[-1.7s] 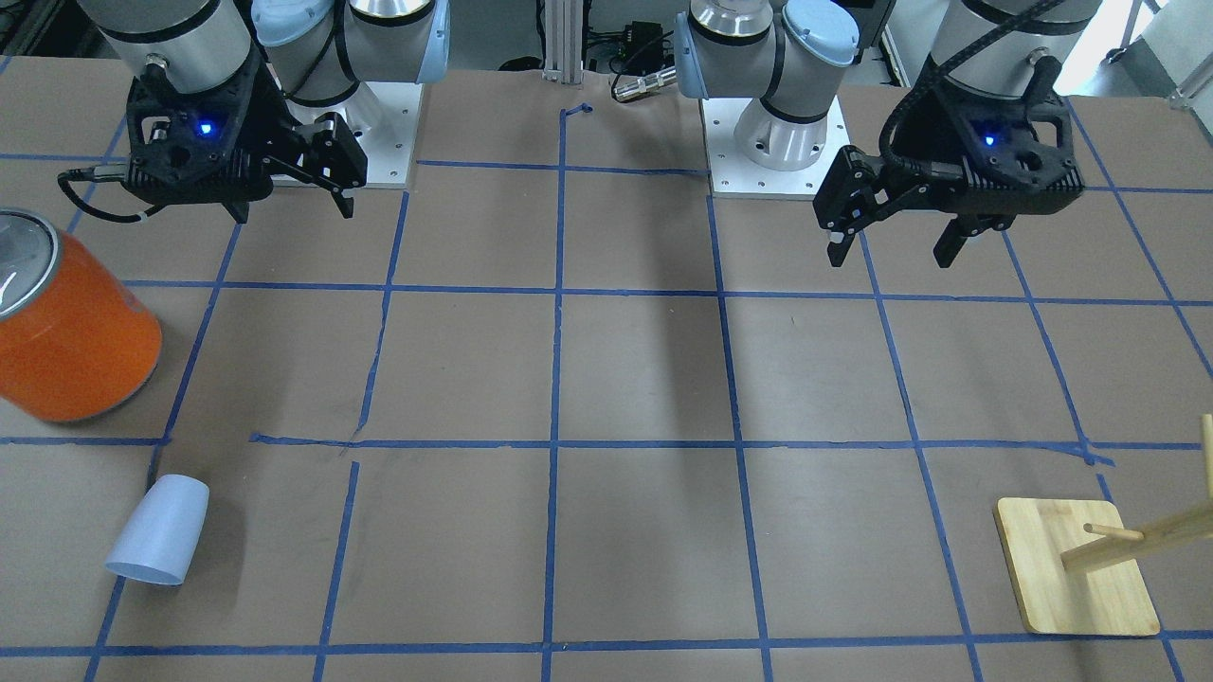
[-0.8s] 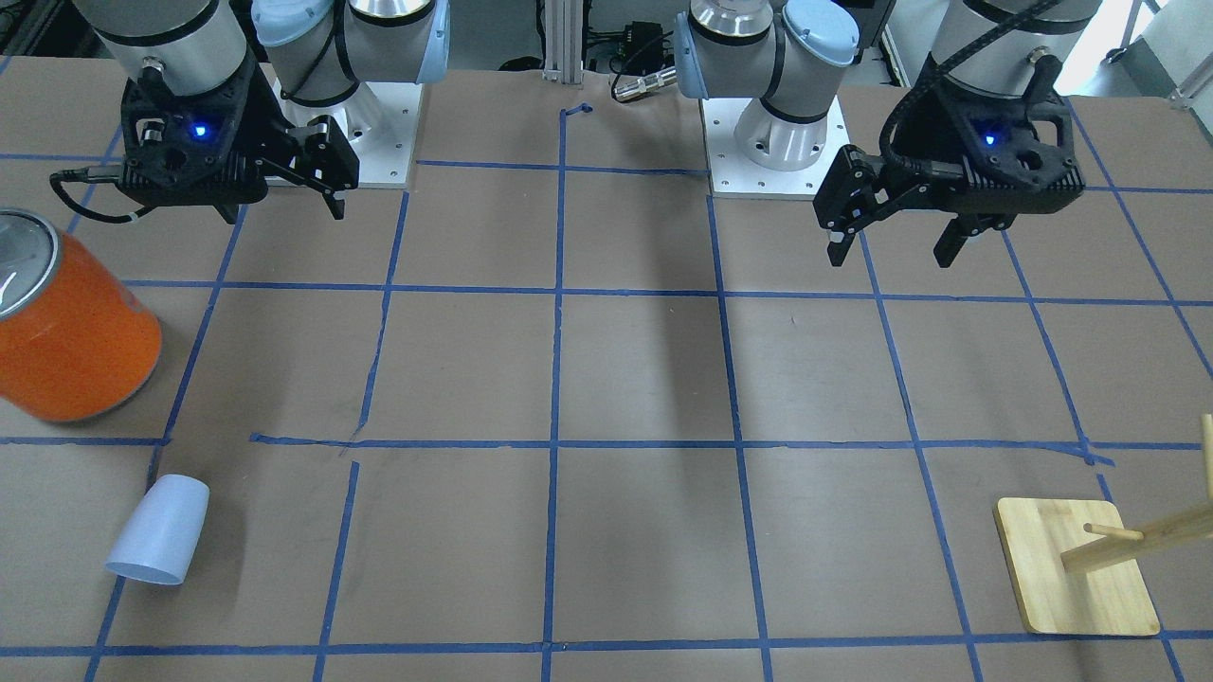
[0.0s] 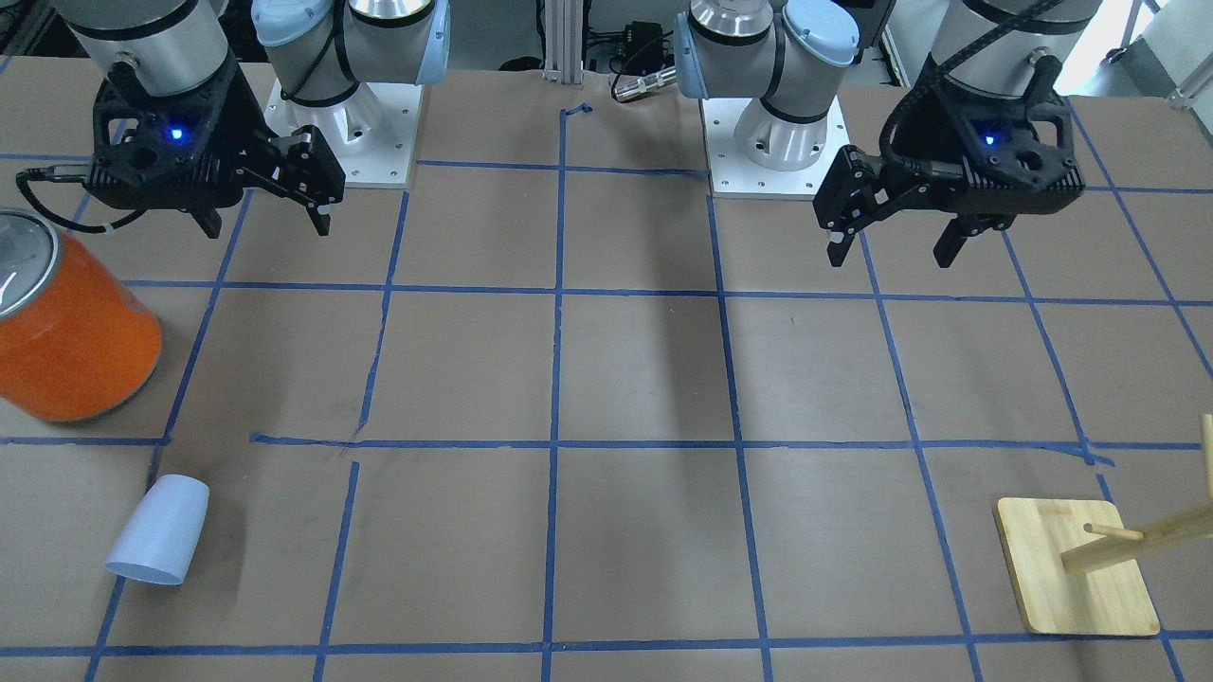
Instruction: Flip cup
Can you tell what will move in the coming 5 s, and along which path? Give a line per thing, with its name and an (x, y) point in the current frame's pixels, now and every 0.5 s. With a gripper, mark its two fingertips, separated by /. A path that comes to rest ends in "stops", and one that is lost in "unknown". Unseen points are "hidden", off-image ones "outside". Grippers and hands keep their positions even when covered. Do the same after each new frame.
light blue cup: (161, 530) (161, 530) (161, 530) (161, 530) (161, 530) (161, 530) (161, 530) (218, 535) (314, 543) (415, 534) (526, 498)
robot's right gripper: (321, 228)/(221, 230) (274, 253)/(174, 249) (216, 359)/(124, 348) (207, 450)/(123, 435) (211, 497)/(132, 482) (206, 515)/(129, 499) (207, 531)/(132, 514) (203, 538)/(140, 528) (269, 537)/(199, 545) (454, 501)/(390, 531) (548, 464)/(516, 514)

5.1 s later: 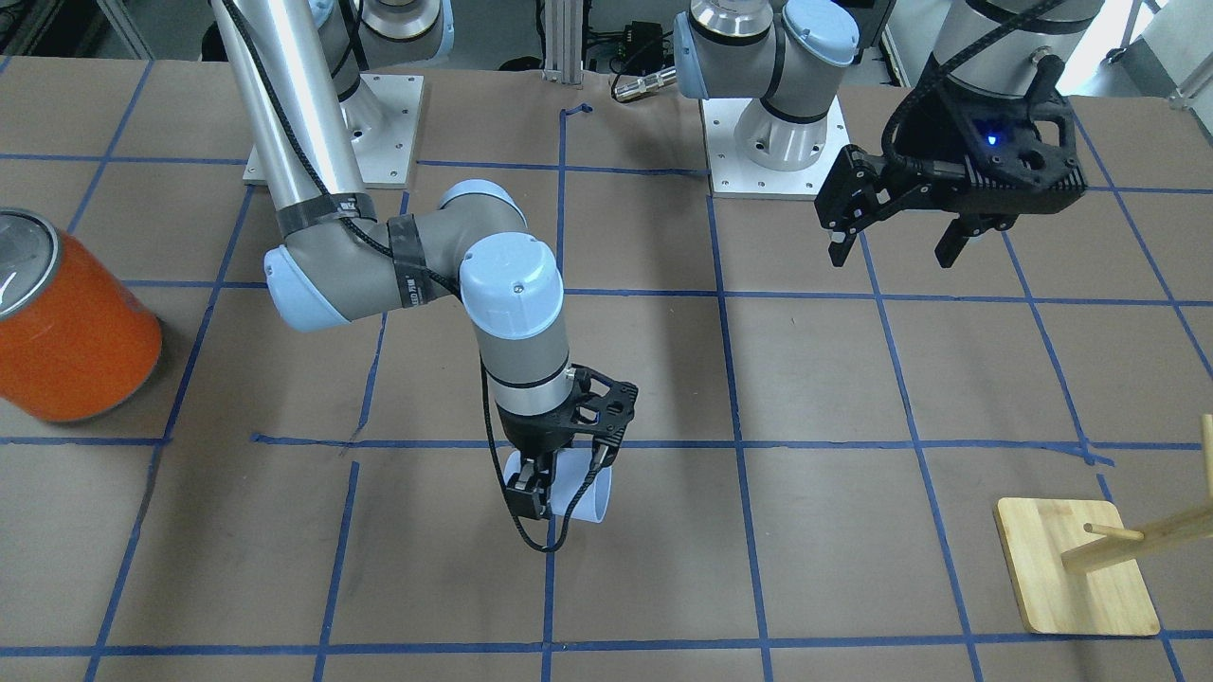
light blue cup: (559, 487) (591, 473) (624, 460) (636, 459) stops
robot's left gripper: (936, 261)/(839, 261) (937, 261)/(839, 261) (936, 261)/(838, 261) (937, 261)/(839, 261) (936, 261)/(839, 261) (939, 262)/(842, 262) (909, 297)/(827, 294) (813, 367)/(750, 355) (746, 429)/(696, 413) (710, 454)/(670, 439) (686, 457)/(651, 443)
robot's right gripper: (565, 458)/(544, 510) (613, 445)/(612, 497) (625, 438)/(628, 488) (626, 432)/(629, 486) (628, 414)/(625, 476) (612, 383)/(564, 440) (371, 338)/(281, 367) (272, 253)/(175, 248) (297, 197)/(200, 191) (348, 224)/(255, 217) (349, 250)/(257, 244)

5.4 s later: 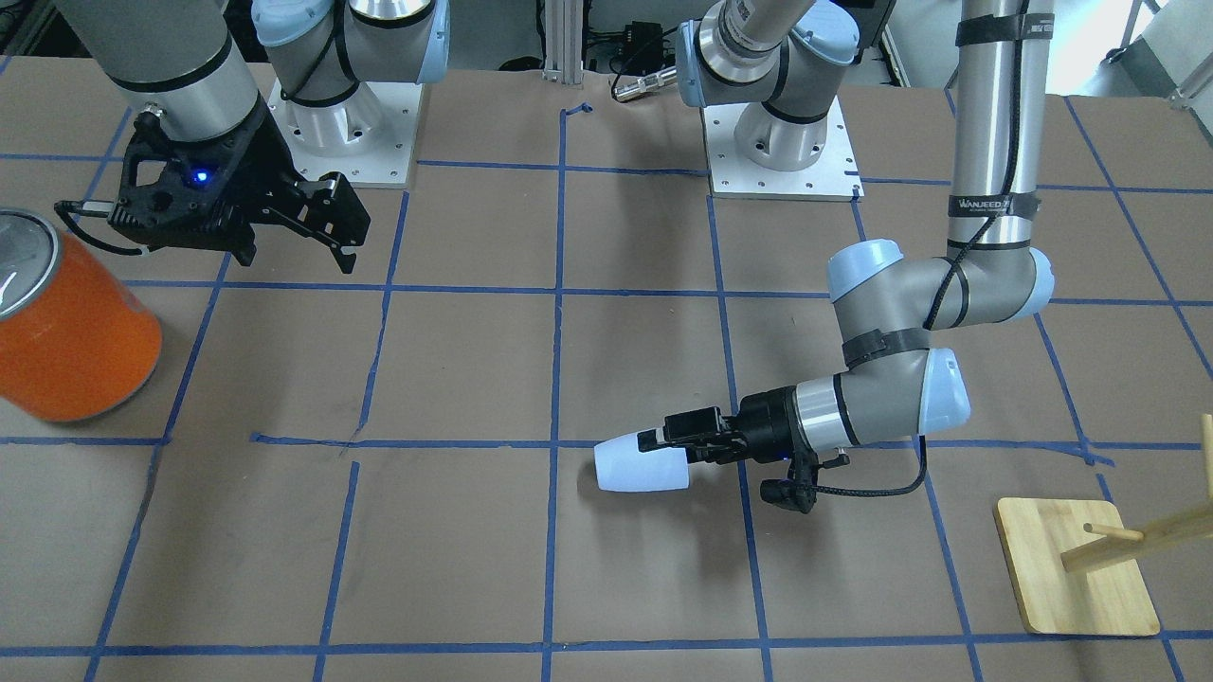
light blue cup: (641, 462) (626, 462) (639, 466) (708, 478) (779, 490) (841, 505) (875, 531) (887, 540) stops
robot's left gripper: (669, 453)/(638, 442) (645, 455)/(632, 449) (638, 447)/(637, 447) (676, 452)/(675, 451) (788, 469)/(785, 469) (855, 504)/(852, 504) (872, 527)/(869, 526) (872, 528)/(862, 528) (901, 507)/(836, 502) (901, 392)/(810, 385) (903, 261)/(807, 251)

